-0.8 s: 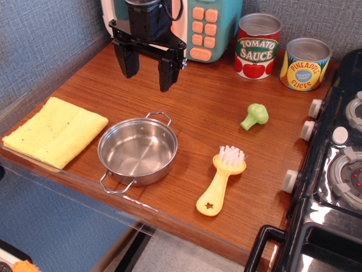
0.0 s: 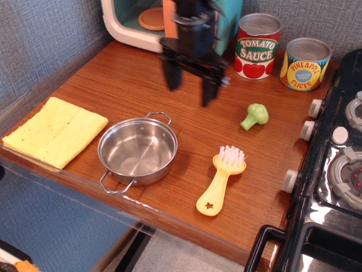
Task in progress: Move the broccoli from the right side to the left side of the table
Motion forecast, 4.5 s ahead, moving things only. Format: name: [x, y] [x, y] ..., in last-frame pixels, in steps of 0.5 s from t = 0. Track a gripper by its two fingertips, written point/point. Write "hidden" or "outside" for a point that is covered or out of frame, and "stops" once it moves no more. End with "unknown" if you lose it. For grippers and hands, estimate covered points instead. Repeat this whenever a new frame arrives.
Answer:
green toy broccoli: [255, 116] [255, 116] [253, 115] [252, 113] [234, 106] [188, 94] [142, 81] [105, 71] stops
black robot gripper: [174, 90]/[206, 105] [230, 102]/[261, 121] [239, 111]/[265, 127] [237, 116]/[259, 130] [220, 110]/[241, 123] [175, 99]/[194, 109] [129, 87]/[148, 95] [93, 74]/[112, 81] [93, 53]/[118, 62] [106, 37]/[134, 47]

